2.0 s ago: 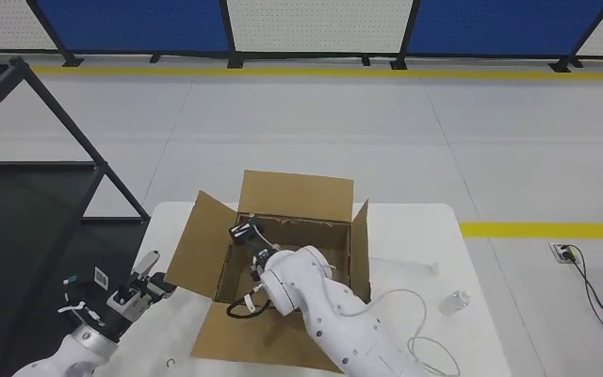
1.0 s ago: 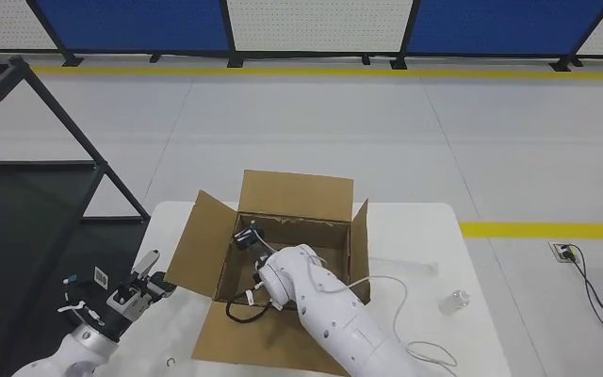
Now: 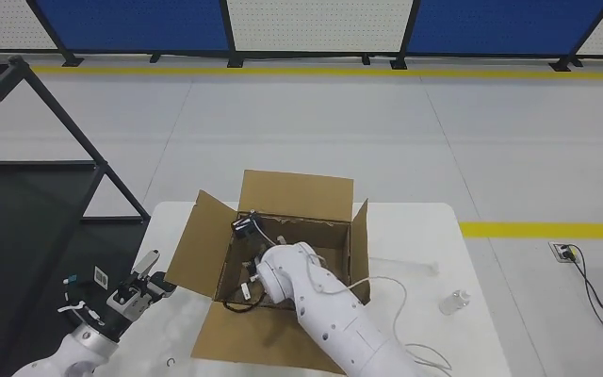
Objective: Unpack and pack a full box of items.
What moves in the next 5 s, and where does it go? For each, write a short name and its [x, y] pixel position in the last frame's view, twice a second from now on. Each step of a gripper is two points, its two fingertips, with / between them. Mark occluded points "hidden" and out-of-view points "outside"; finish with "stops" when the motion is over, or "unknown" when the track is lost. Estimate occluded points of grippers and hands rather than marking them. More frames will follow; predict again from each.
robot's right gripper: [242, 267]/[286, 243] [258, 259]/[312, 233] [364, 232]/[438, 245] [364, 231]/[438, 243] [364, 231]/[438, 243] [364, 231]/[438, 243] [457, 240]/[543, 268] [475, 302]/[551, 324] [441, 312]/[506, 323] [430, 301]/[493, 315] [444, 292]/[478, 302]

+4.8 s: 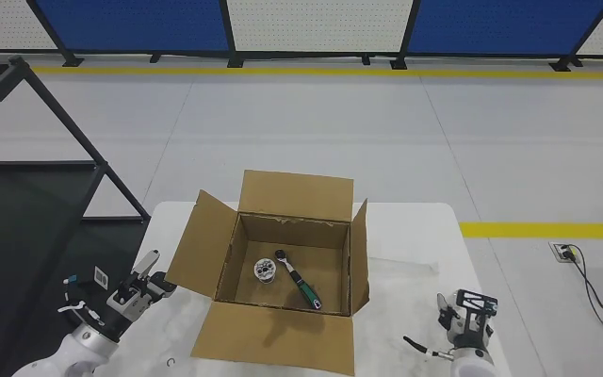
small clear bottle with white cap: [454, 303] [458, 302] [477, 256] [340, 257] [332, 244] [331, 242] [319, 249] [313, 256] hidden hidden hidden
robot's right gripper: [436, 295]/[489, 310] [454, 291]/[470, 295] [462, 246]/[479, 248] [330, 249]/[347, 245] [320, 239]/[334, 238] [319, 235]/[332, 234] [303, 238]/[315, 236] [309, 246]/[320, 244] [287, 252]/[336, 248] [260, 239]/[332, 223] [333, 220]/[403, 225]

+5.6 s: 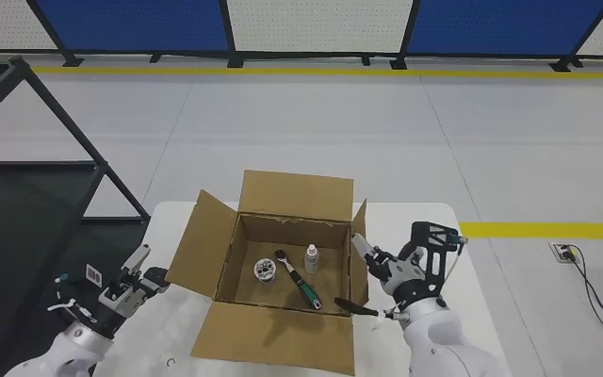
robot's left gripper: [165, 273]/[144, 246] [191, 271]/[175, 248] [225, 278]/[220, 255] [239, 284]/[244, 258] [240, 286]/[248, 258] [212, 264]/[195, 234] [211, 262]/[194, 232] [199, 207]/[184, 174] [202, 196]/[203, 161] [199, 195]/[206, 163] [223, 188]/[240, 174]
robot's right gripper: [352, 236]/[409, 248] [316, 262]/[360, 260] [276, 263]/[319, 261] [277, 267]/[319, 269] [280, 267]/[320, 269] [289, 281]/[328, 267] [289, 281]/[327, 267] [297, 338]/[322, 312] [320, 365]/[346, 338] [324, 350]/[347, 333] [345, 342]/[358, 339]

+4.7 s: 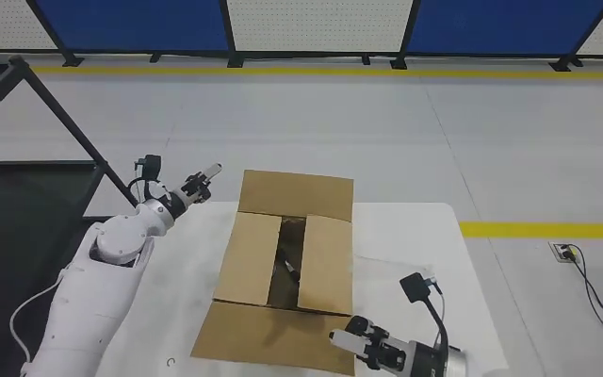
cardboard box: [285, 268] [287, 269] [288, 271] [289, 276] [292, 278] [296, 271] [299, 261] stops
robot's left gripper: [202, 189]/[219, 165] [231, 194]/[250, 180] [243, 194]/[259, 179] [240, 193]/[251, 185] [243, 196]/[252, 190] [243, 201]/[251, 197] [237, 196]/[243, 193] [242, 188]/[254, 182] [250, 189]/[262, 189] [247, 196]/[258, 201] [246, 191]/[260, 187]
robot's right gripper: [332, 336]/[349, 330] [351, 350]/[363, 347] [355, 375]/outside outside [330, 366]/outside [333, 340]/[347, 356] [329, 316]/[341, 330] [331, 316]/[343, 331] [335, 304]/[344, 320] [322, 274]/[334, 297] [314, 281]/[328, 302]

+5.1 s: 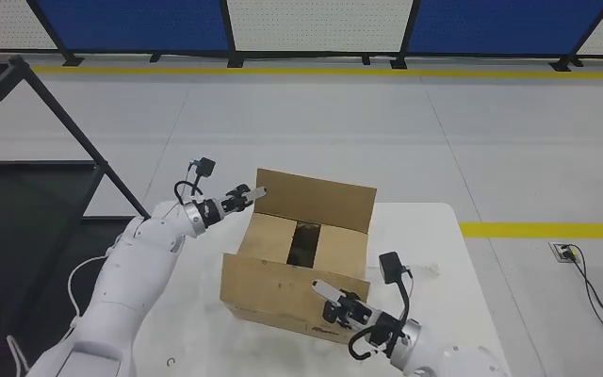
cardboard box: [301, 260] [303, 263] [303, 263] [303, 263] [310, 268] [312, 270] stops
robot's left gripper: [249, 192]/[264, 190] [258, 193]/[279, 195] [237, 193]/[253, 187] [244, 231]/[250, 217] [248, 255]/[249, 238] [220, 204]/[213, 191] [226, 190]/[226, 180] [236, 196]/[248, 202] [248, 192]/[269, 214] [262, 192]/[285, 217] [267, 193]/[288, 228]
robot's right gripper: [315, 283]/[329, 305] [317, 291]/[332, 312] [320, 294]/[334, 314] [325, 285]/[336, 306] [323, 276]/[334, 298] [328, 272]/[337, 295] [334, 279]/[343, 300] [333, 283]/[342, 302] [342, 285]/[349, 305] [351, 287]/[357, 308] [351, 274]/[357, 299]

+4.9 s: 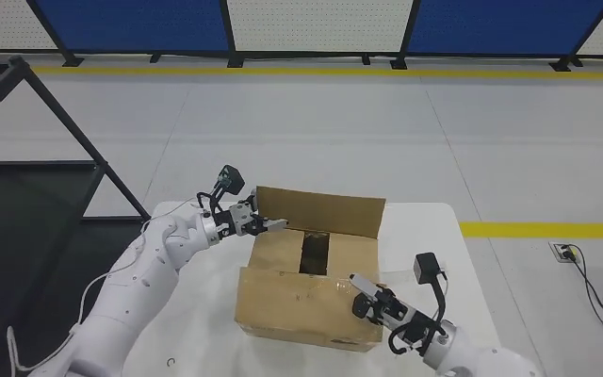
cardboard box: [313, 272] [315, 280] [317, 288] [318, 294] stops
robot's left gripper: [266, 192]/[287, 224] [268, 204]/[285, 247] [272, 224]/[280, 277] [274, 228]/[279, 280] [274, 228]/[279, 280] [277, 231]/[282, 284] [281, 248]/[284, 305] [282, 251]/[286, 304] [288, 259]/[287, 304] [286, 261]/[283, 293] [280, 264]/[276, 257]
robot's right gripper: [352, 276]/[358, 300] [350, 264]/[359, 292] [345, 261]/[355, 290] [344, 261]/[354, 291] [343, 261]/[354, 291] [342, 262]/[351, 287] [363, 249]/[362, 276] [354, 245]/[358, 275] [352, 249]/[357, 279] stops

